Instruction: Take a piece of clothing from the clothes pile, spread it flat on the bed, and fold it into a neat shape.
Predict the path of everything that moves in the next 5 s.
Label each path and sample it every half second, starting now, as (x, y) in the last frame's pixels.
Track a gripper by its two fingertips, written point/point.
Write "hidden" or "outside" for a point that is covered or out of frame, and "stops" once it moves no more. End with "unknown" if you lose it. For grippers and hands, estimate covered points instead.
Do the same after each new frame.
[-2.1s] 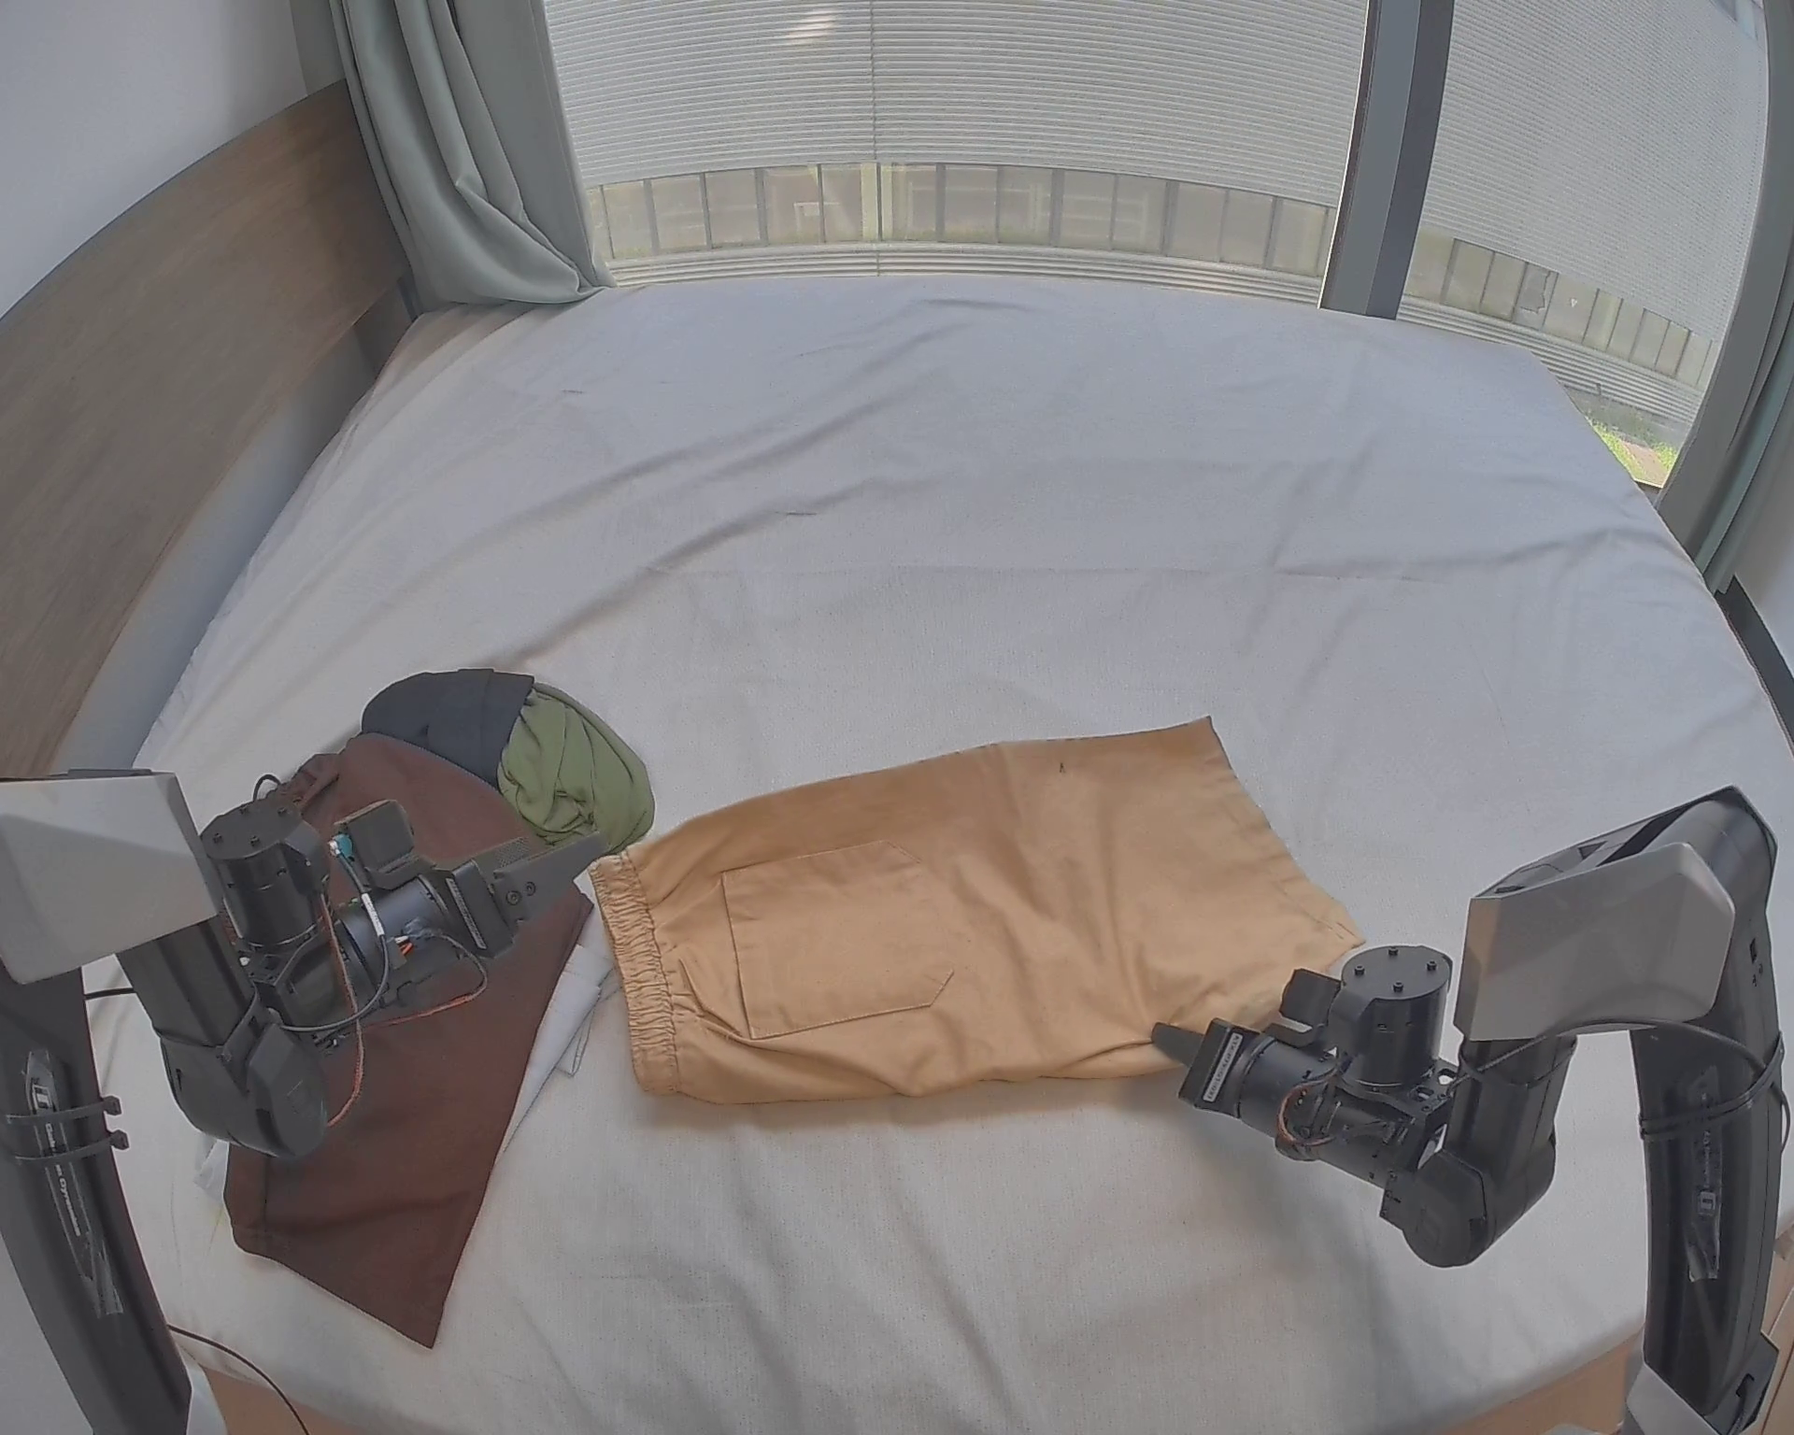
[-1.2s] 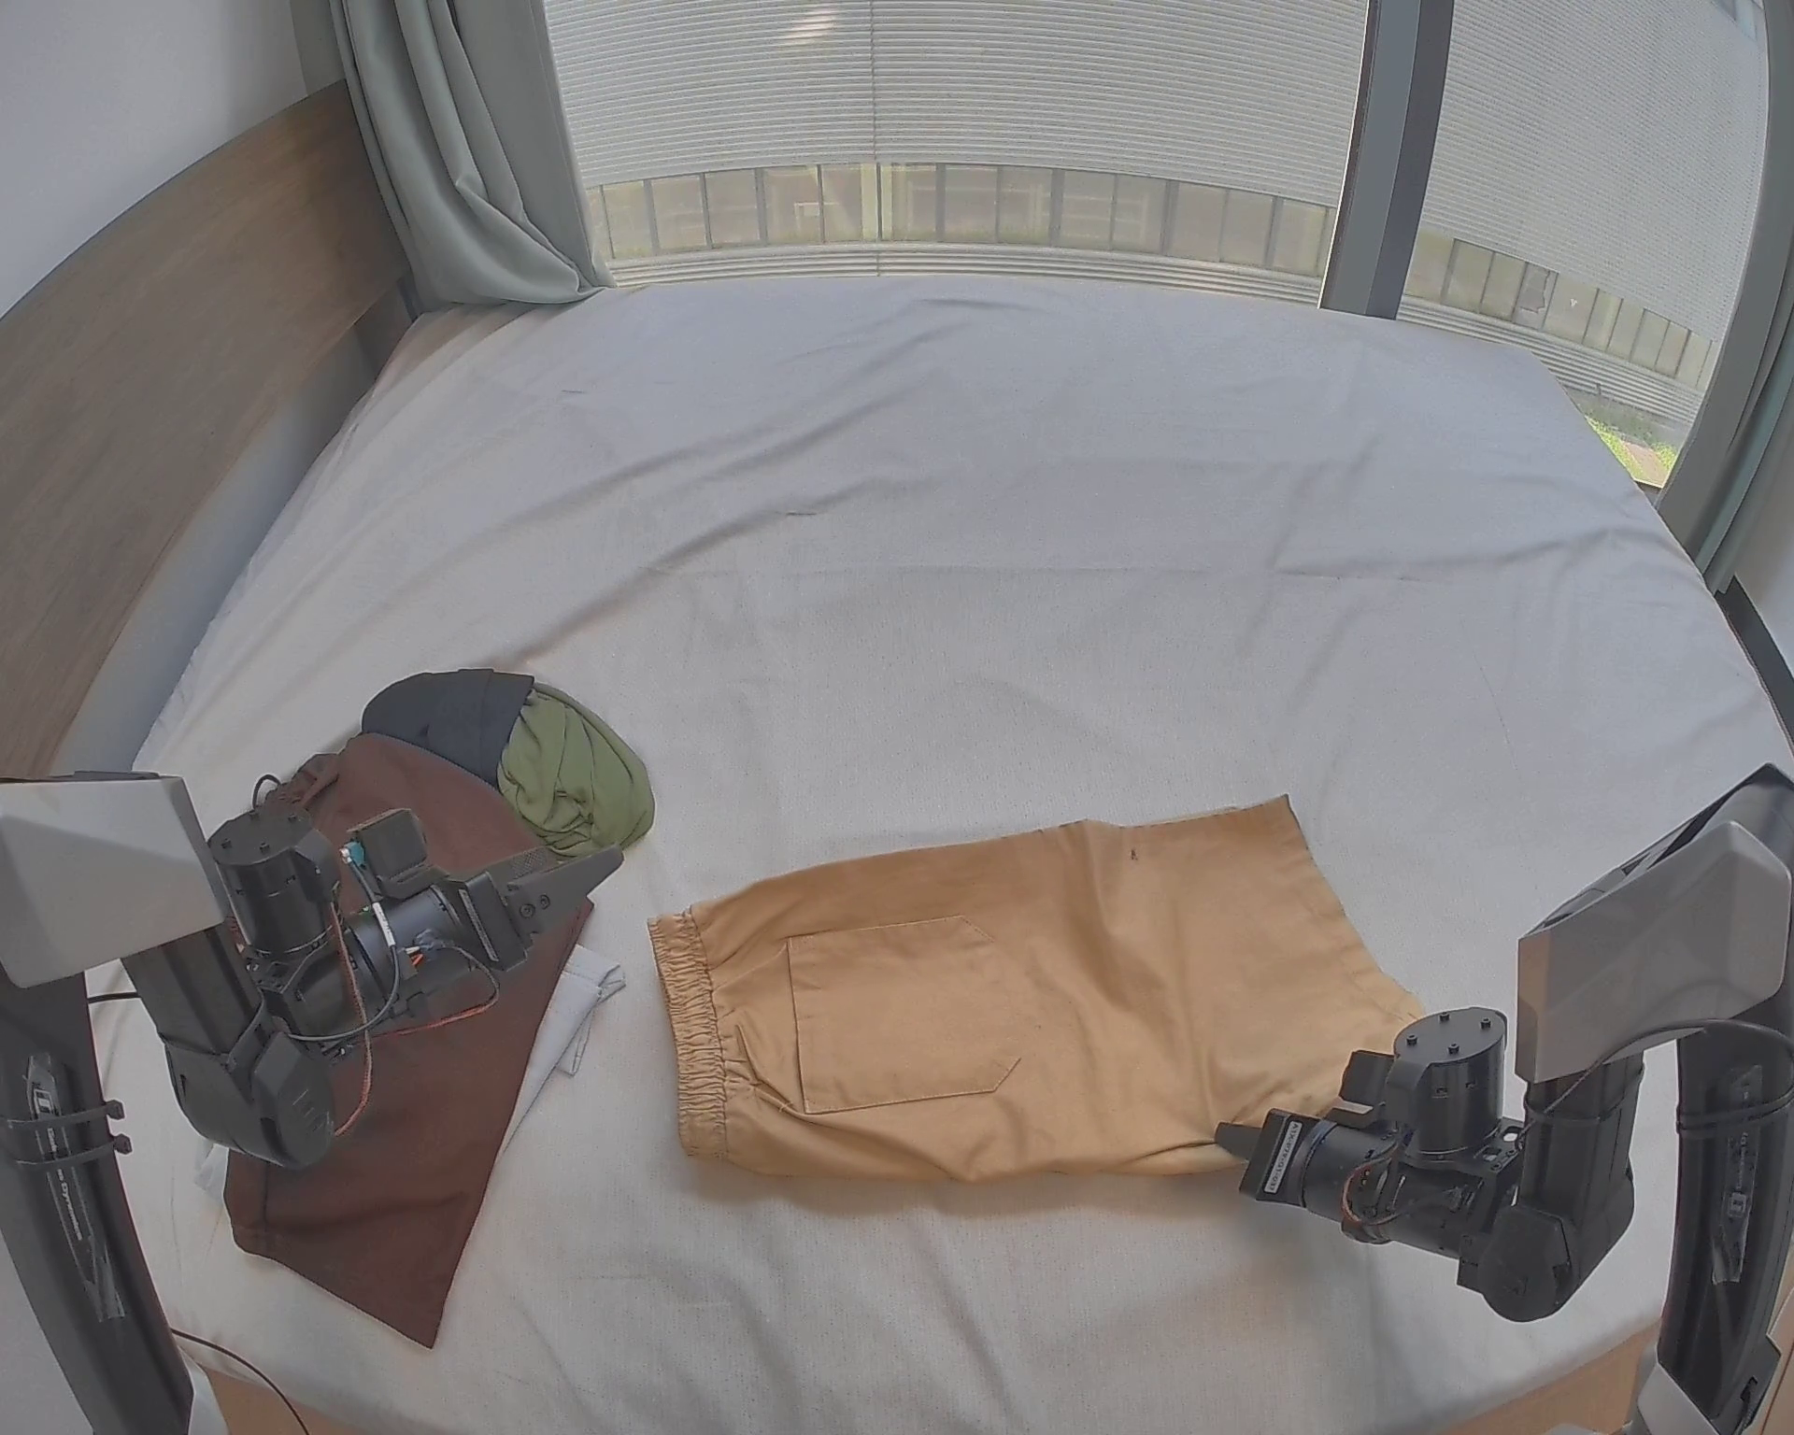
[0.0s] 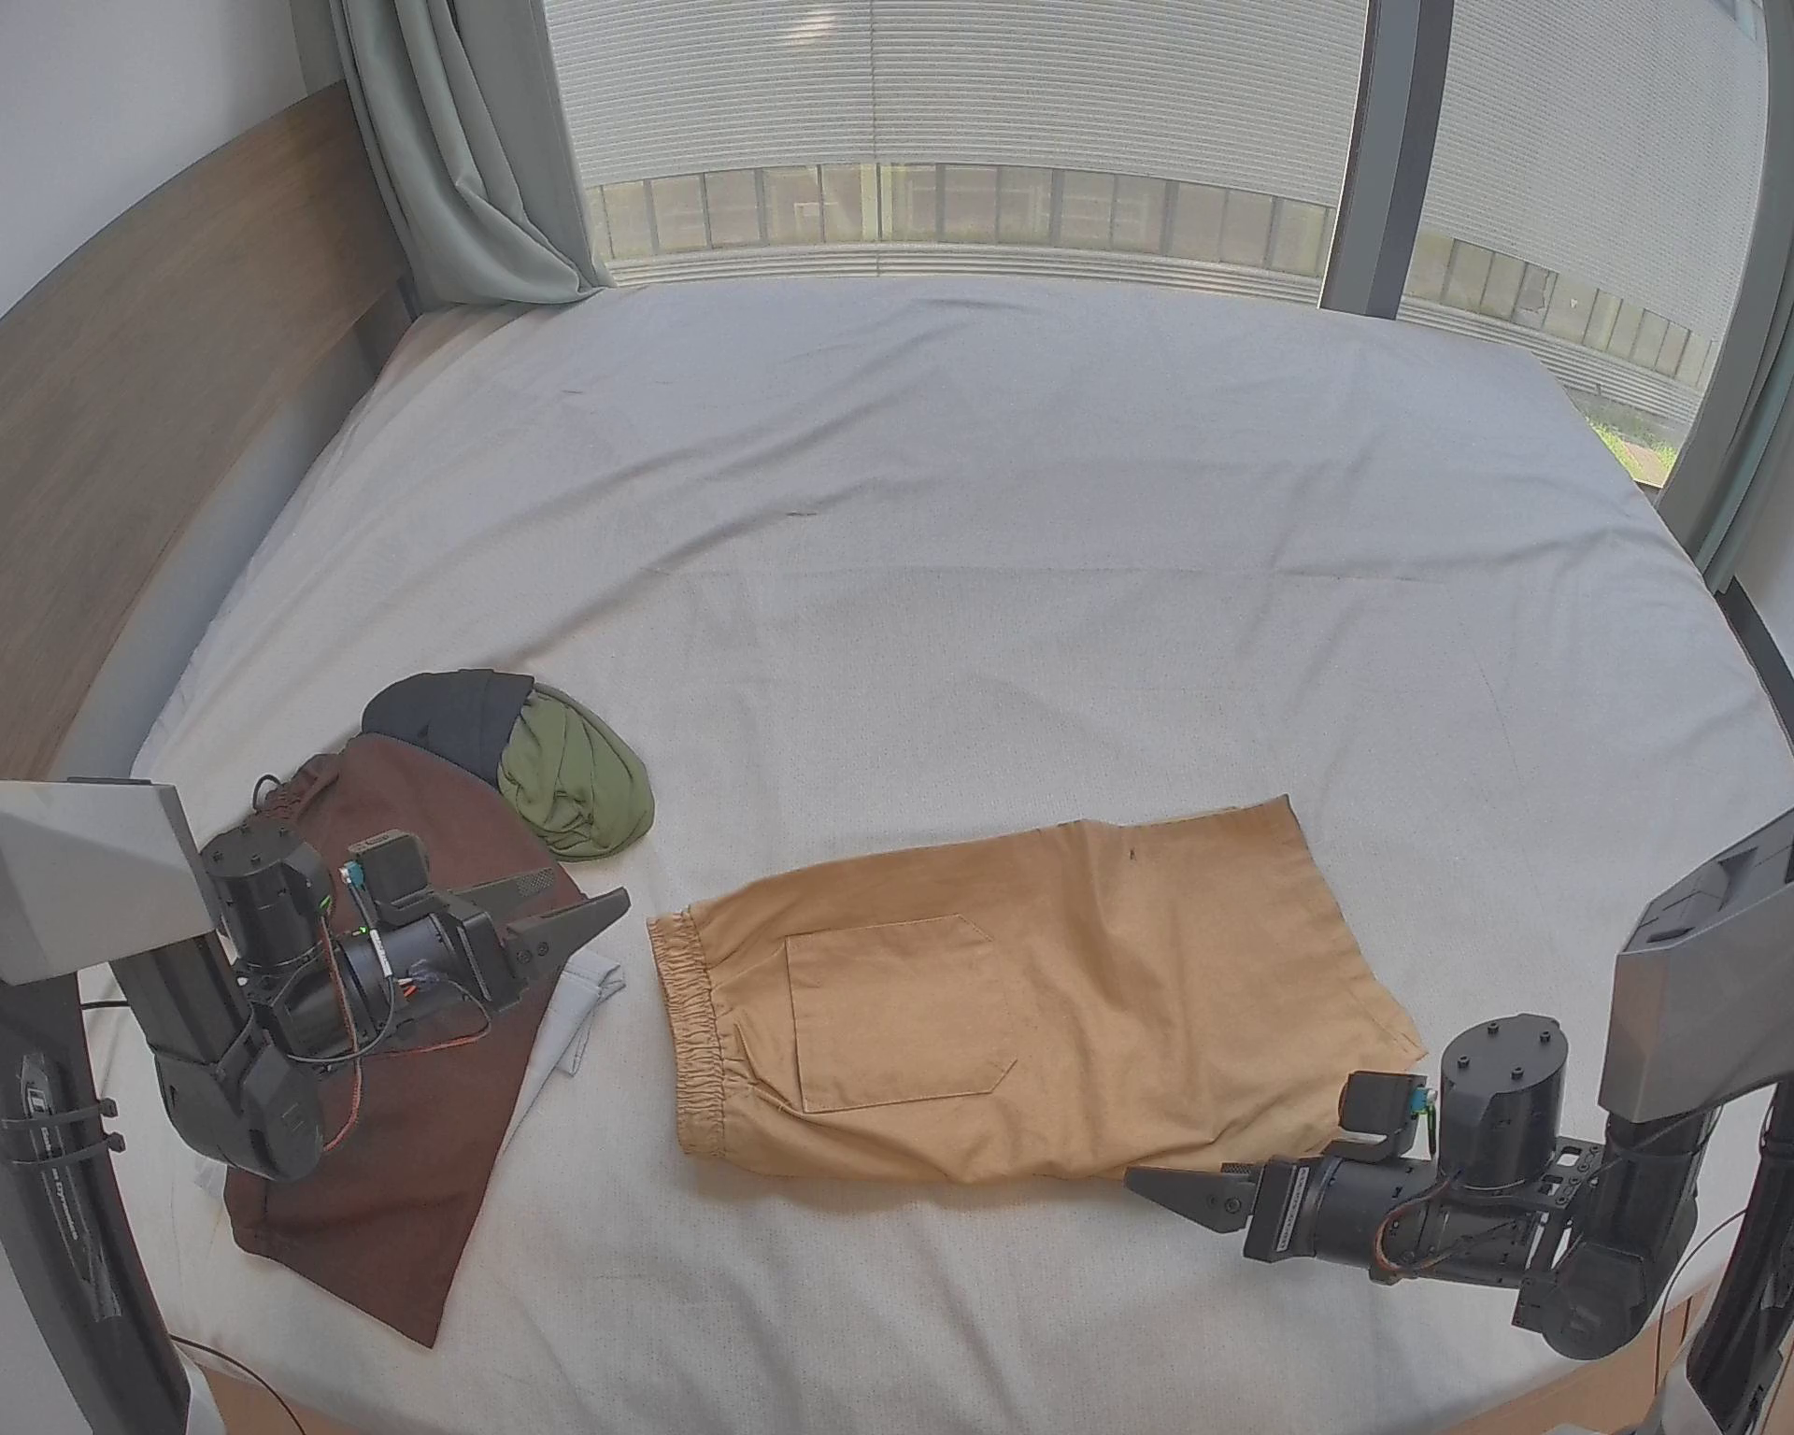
tan shorts: (1043, 1009) (1043, 1009) (1043, 1009) (1043, 1009) (1043, 1009) (1043, 1009) (1043, 1009) (1043, 1009) (1028, 1007) (1004, 1003) (975, 999)
robot's left gripper: (554, 878)/(624, 902) (553, 880)/(622, 905) (566, 904)/(633, 926) (601, 943)/(666, 952) (628, 989)/(698, 994) (667, 1032)/(741, 1033) (707, 1021)/(776, 1005) (720, 1038)/(795, 1021) (732, 1042)/(789, 1030) (744, 1035)/(753, 1033) (680, 993)/(688, 990)
robot's right gripper: (1131, 1172)/(1223, 1168) (1132, 1112)/(1197, 1079) (1177, 975)/(1230, 944) (1181, 945)/(1235, 918) (1186, 942)/(1240, 917) (1182, 952)/(1237, 926) (1186, 949)/(1242, 927) (1184, 954)/(1241, 931) (1180, 962)/(1238, 937) stops

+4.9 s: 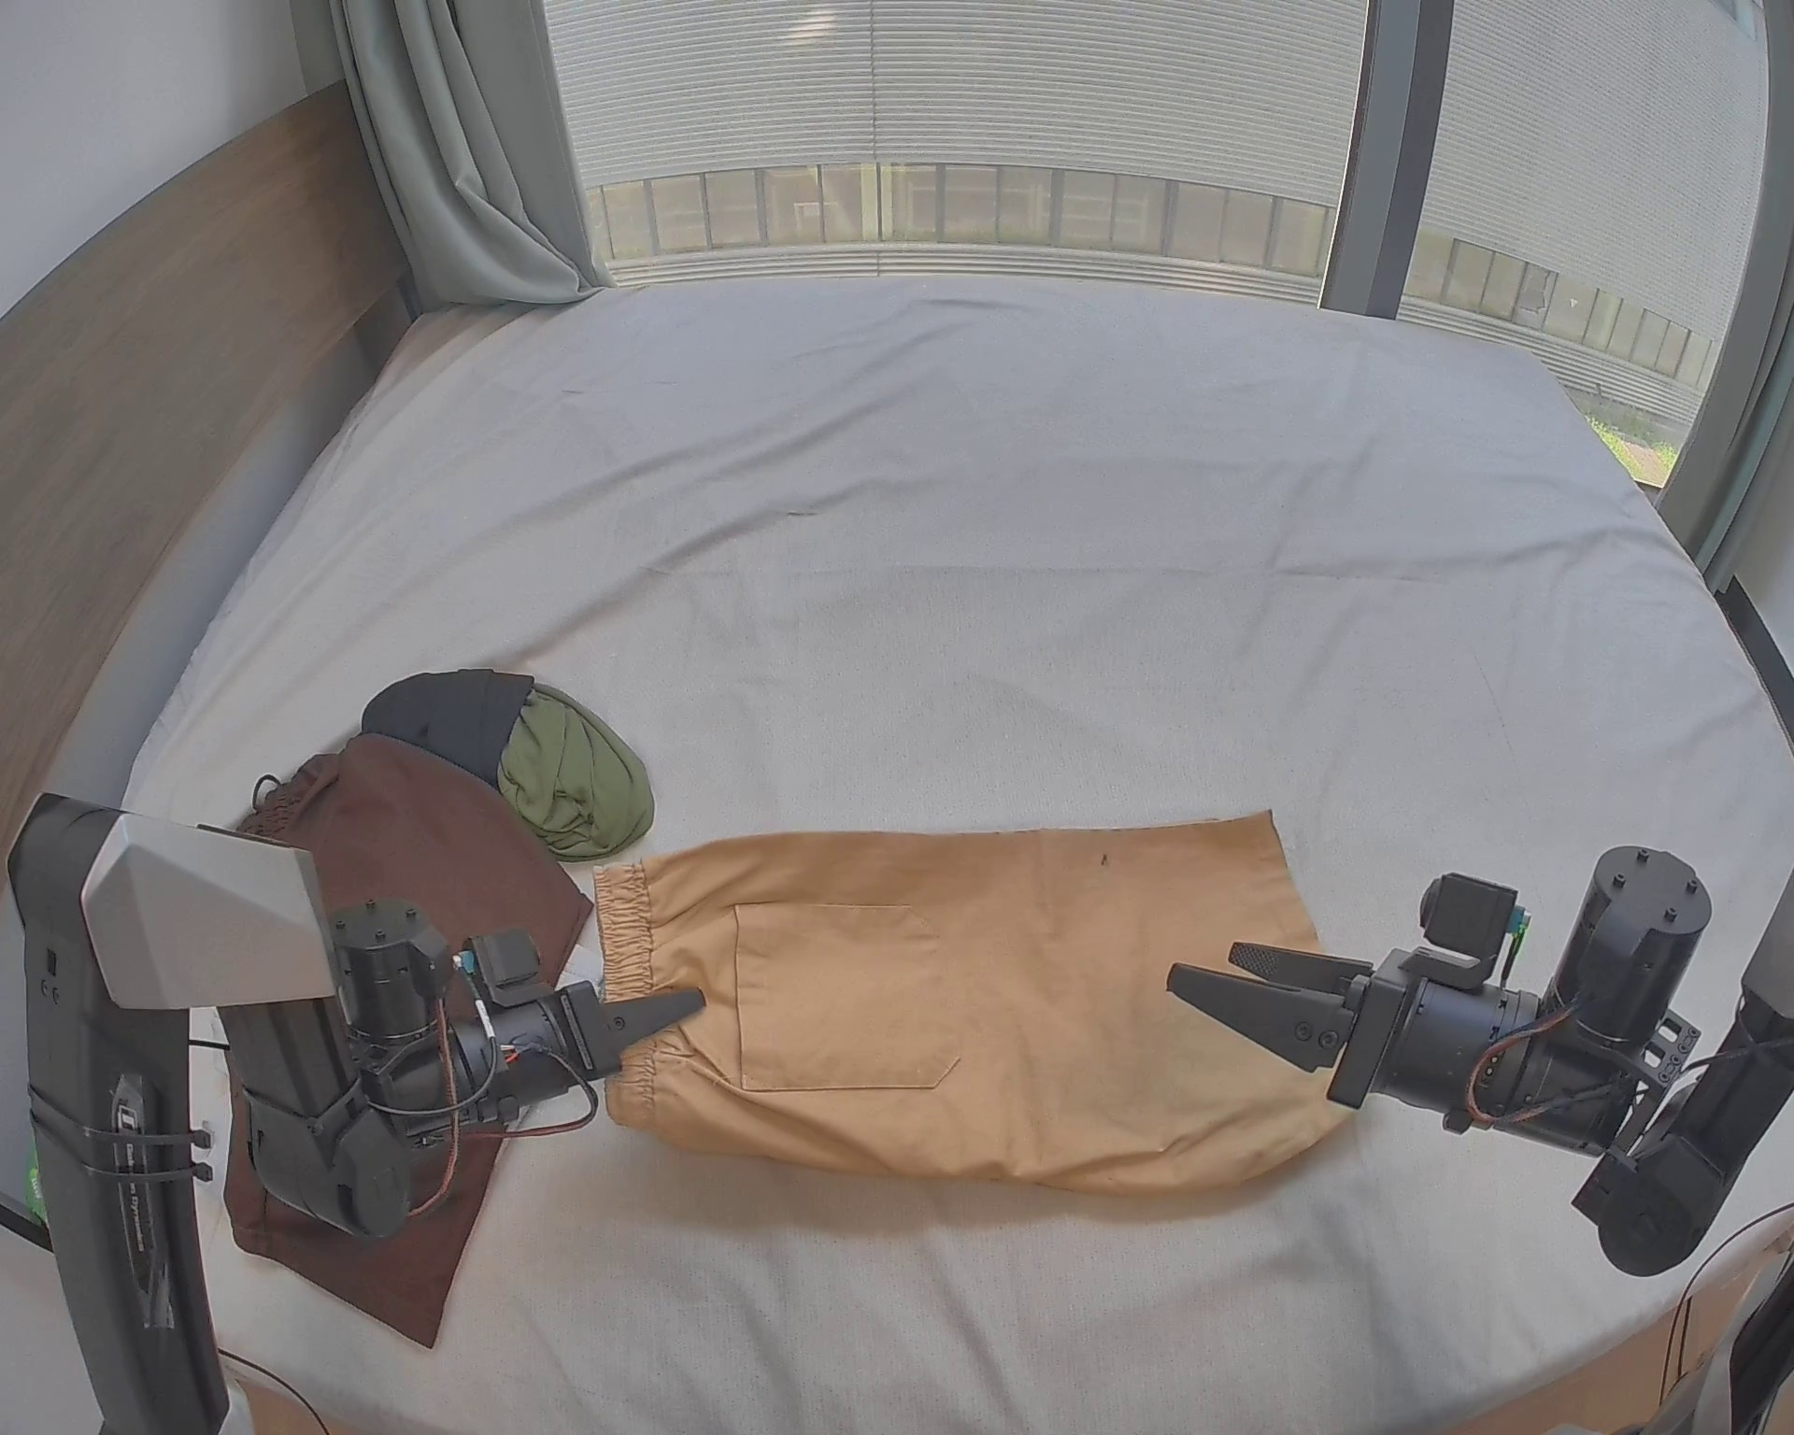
tan shorts: (984, 1001) (939, 992) (911, 989) (880, 989) (841, 989) (837, 987) (859, 987) (894, 987) (926, 990) (955, 997) (977, 1003)
robot's left gripper: (690, 1002)/(698, 999) (642, 968)/(649, 964) (608, 952)/(614, 948) (577, 954)/(582, 949) (523, 944)/(528, 938) (544, 936)/(549, 931) (602, 920)/(607, 916) (662, 905)/(668, 901) (726, 899)/(733, 895) (803, 923)/(810, 920) (874, 926)/(882, 922)
robot's right gripper: (1176, 971)/(1236, 947) (1175, 976)/(1235, 951) (1174, 979)/(1234, 954) (1166, 987)/(1229, 957) stops

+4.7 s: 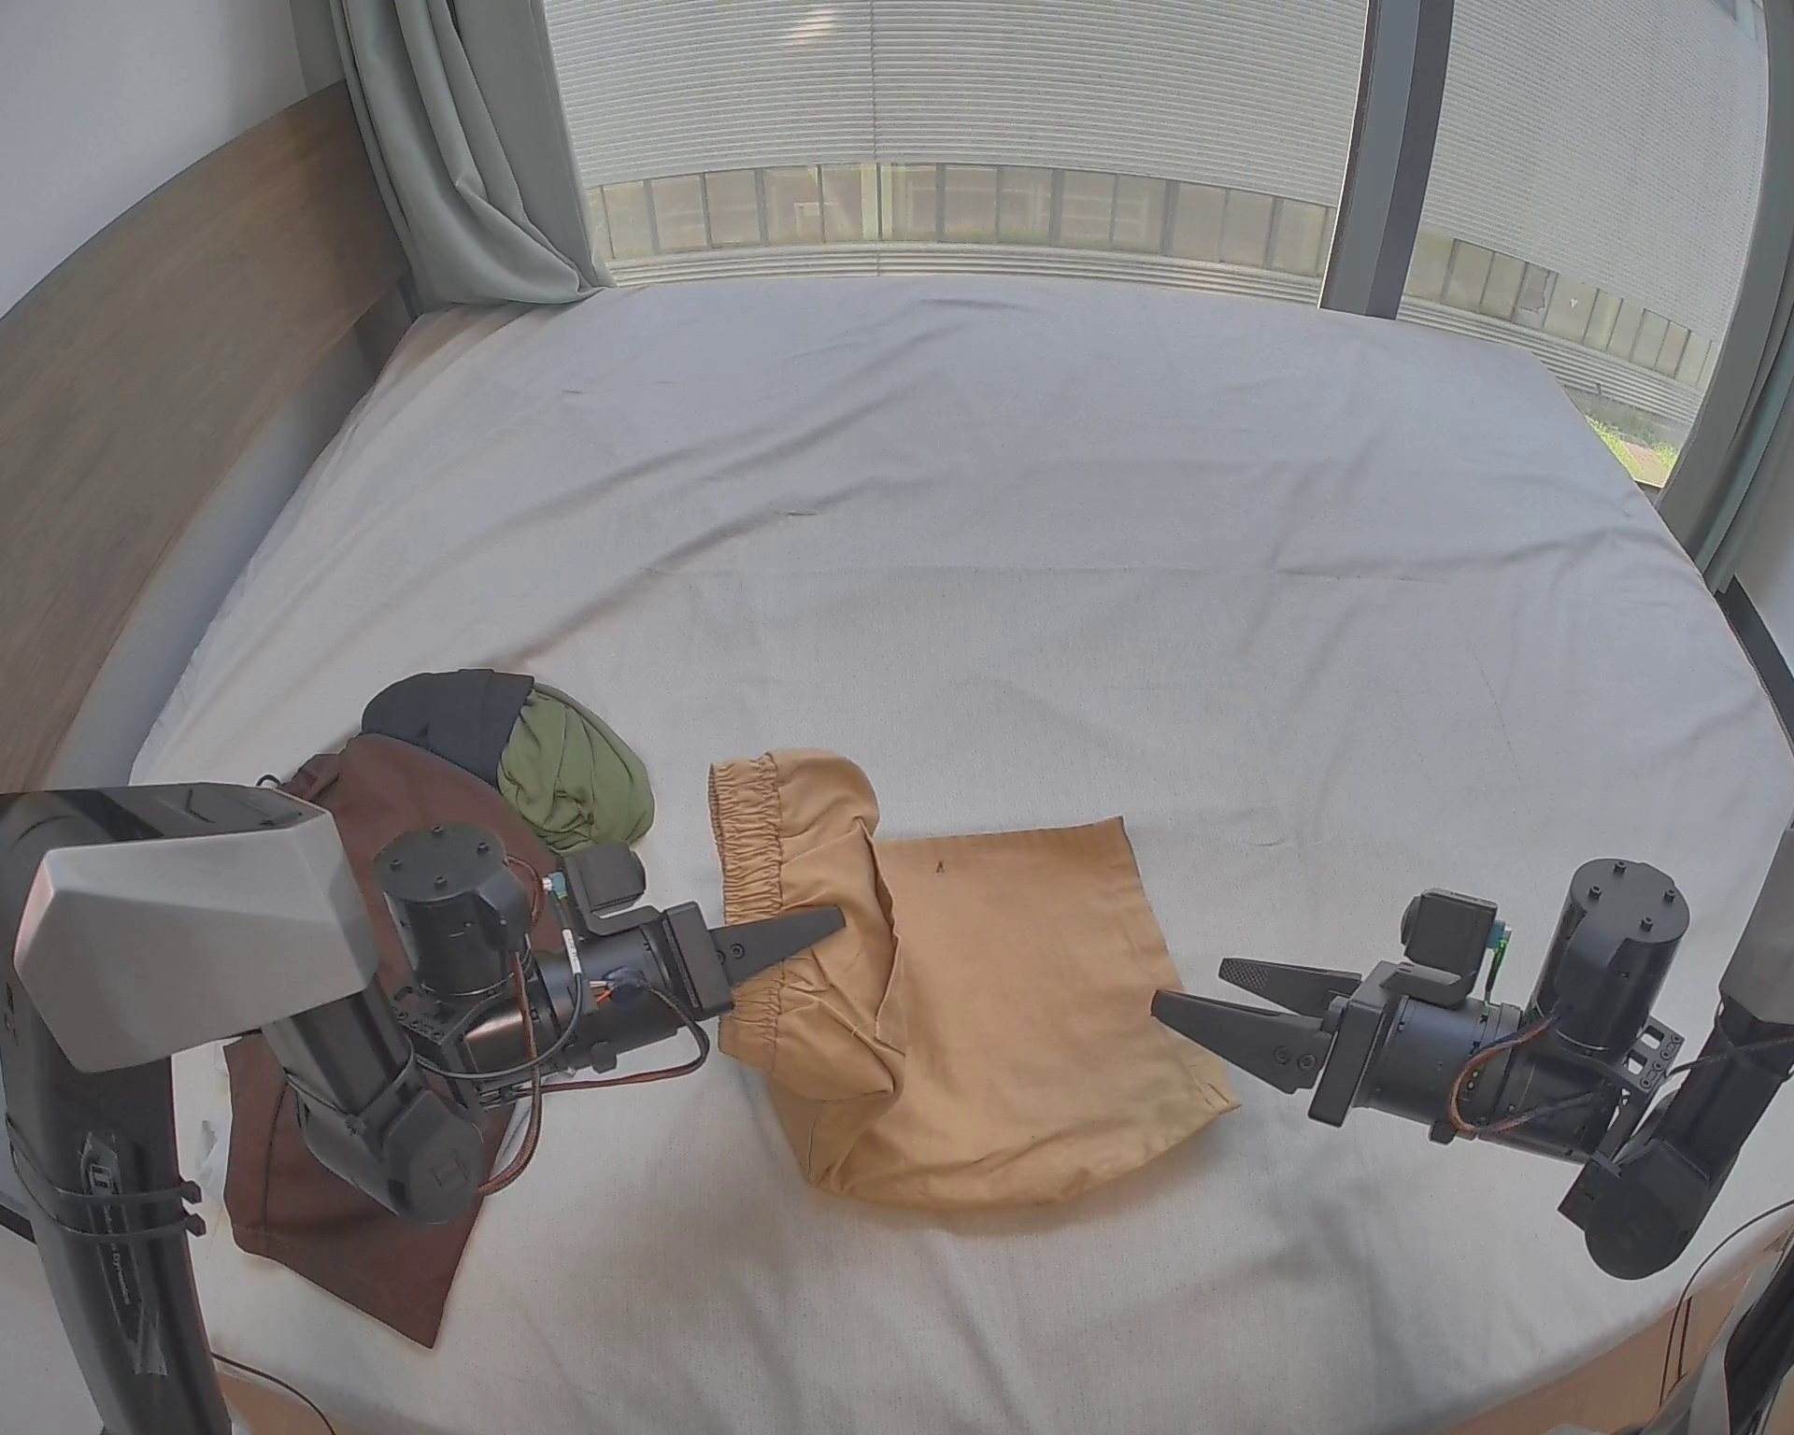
tan shorts: (967, 1001) (983, 1005) (995, 1009) (1004, 1014) (1013, 1019) stops
robot's left gripper: (831, 925)/(838, 921) (906, 934)/(913, 929) (974, 946)/(981, 942) (1006, 968)/(1013, 964) (995, 986)/(1052, 948) (954, 973)/(1018, 948) (823, 948)/(900, 962) (716, 893)/(797, 983) (672, 899)/(750, 1011) (669, 895)/(749, 1007) (662, 906)/(741, 1022)
robot's right gripper: (1159, 997)/(1225, 962) (1163, 985)/(1228, 953) (1172, 962)/(1238, 935) (1172, 959)/(1238, 932) (1173, 958)/(1238, 931) (1152, 992)/(1221, 966) (1111, 1050)/(1185, 1025) (1089, 1077)/(1166, 1057) (1080, 1116)/(1161, 1101) (1078, 1133)/(1160, 1120) (1110, 1100)/(1191, 1083)

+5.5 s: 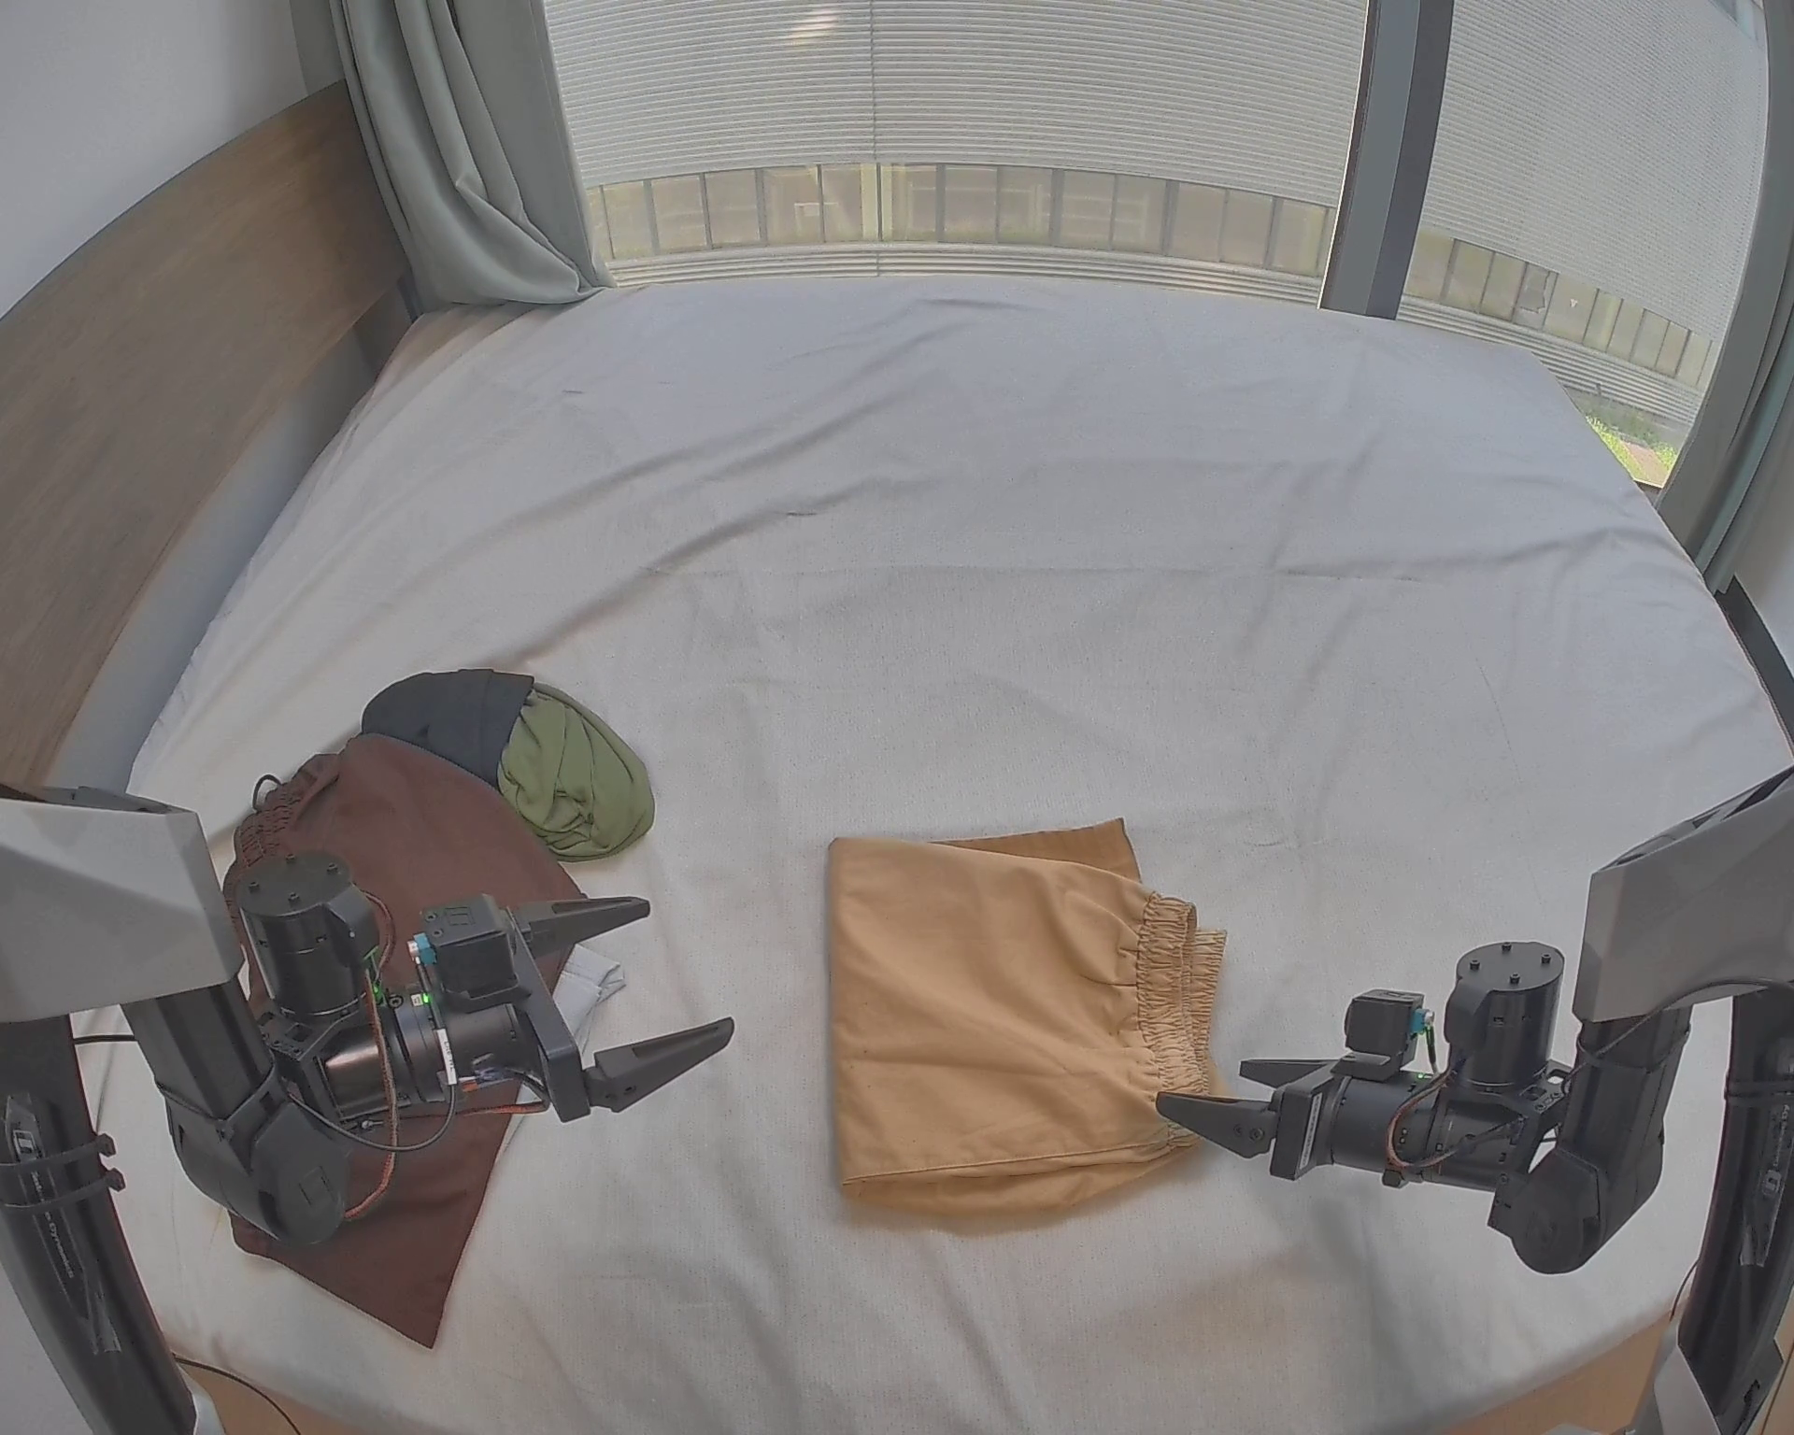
tan shorts: (1018, 1023) (1018, 1023) (1018, 1023) (1016, 1022) (1016, 1020) (1016, 1016) (1012, 1006) (1015, 984) (1012, 953) (1009, 888) (1009, 763)
robot's right gripper: (1162, 1095)/(1244, 1063) (1151, 1119)/(1233, 1092) (1118, 1114)/(1198, 1100) (1090, 1103)/(1170, 1097) (1127, 1102)/(1136, 1101) (1119, 1103)/(1129, 1102) (1120, 1050)/(1129, 1048) (1115, 998)/(1124, 997) (1116, 943)/(1124, 943) (1116, 838)/(1123, 840) (1103, 697)/(1108, 700)

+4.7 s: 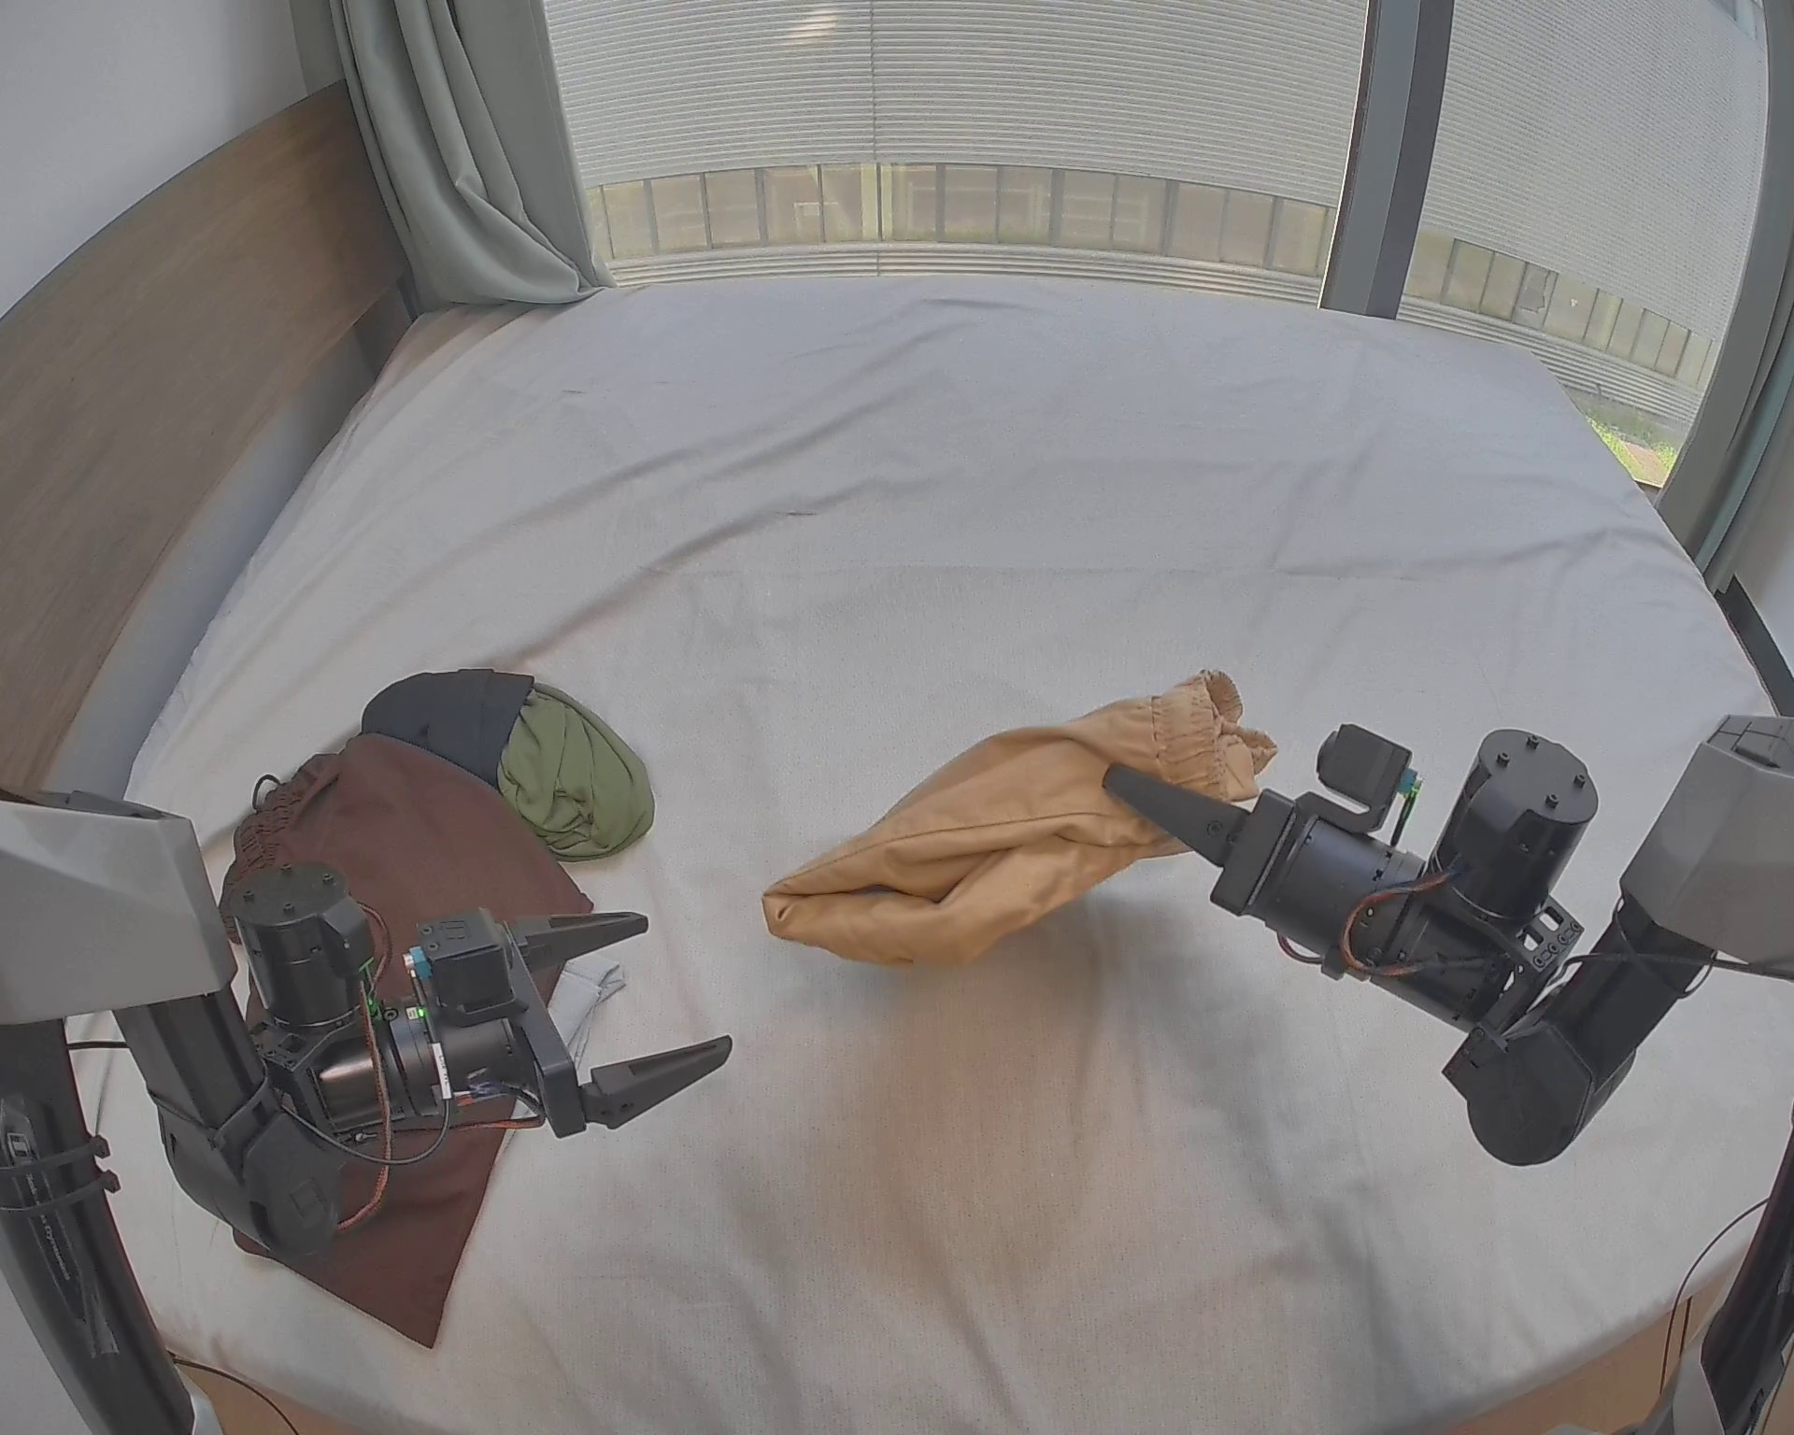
tan shorts: (1009, 827) (1009, 720) (1004, 647) (990, 614) (980, 603) (978, 625) (971, 700) (968, 749) (971, 755) stops
robot's right gripper: (1111, 770)/(1118, 772) (1107, 653)/(1112, 657) (1076, 585)/(1081, 590) (1040, 493)/(1046, 499) (1037, 499)/(1043, 505) (1030, 579)/(1036, 583) (1039, 752)/(1046, 755) (1041, 814)/(1048, 817) (1030, 810)/(1089, 832) (1116, 763)/(1173, 792) (1108, 679)/(1166, 709)

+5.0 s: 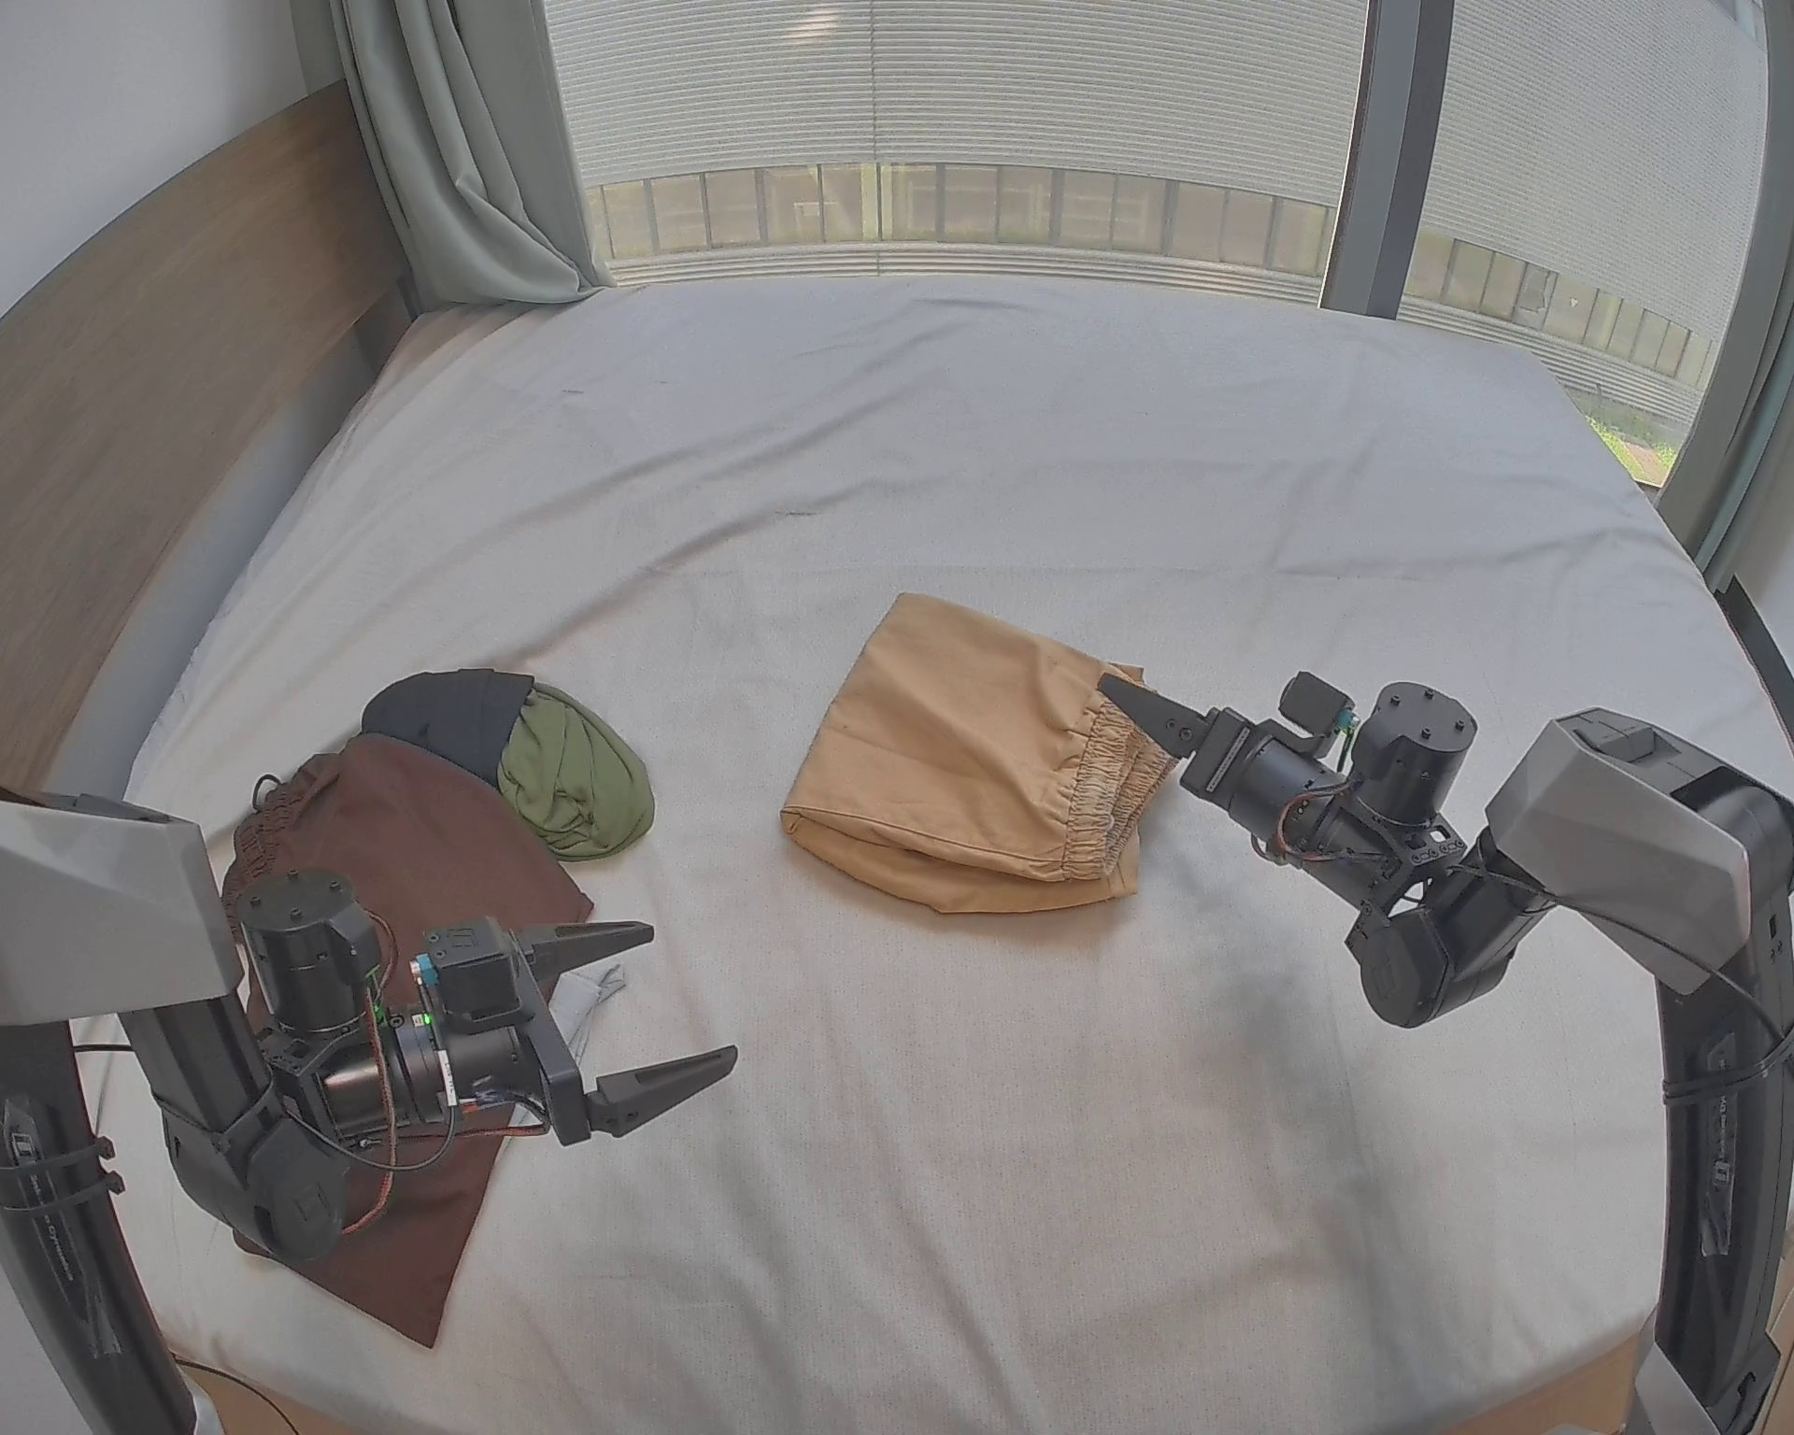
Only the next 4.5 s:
robot's left gripper: (653, 938)/(732, 1056) (654, 941)/(732, 1059) (654, 944)/(732, 1061) (655, 938)/(734, 1057) (684, 907)/(764, 1047) (696, 867)/(783, 1048) (455, 858)/(579, 992) (342, 810)/(471, 924) (267, 849)/(393, 969) (133, 958)/(252, 1103)
robot's right gripper: (1108, 679)/(1166, 709) (1054, 693)/(1114, 719) (1043, 755)/(1107, 772) (1053, 723)/(1118, 743) (1117, 662)/(1207, 645) (1294, 760)/(1391, 704) (1480, 816)/(1570, 734) (1593, 915)/(1673, 801) (1696, 1117)/(1772, 963) (1749, 1180)/outside

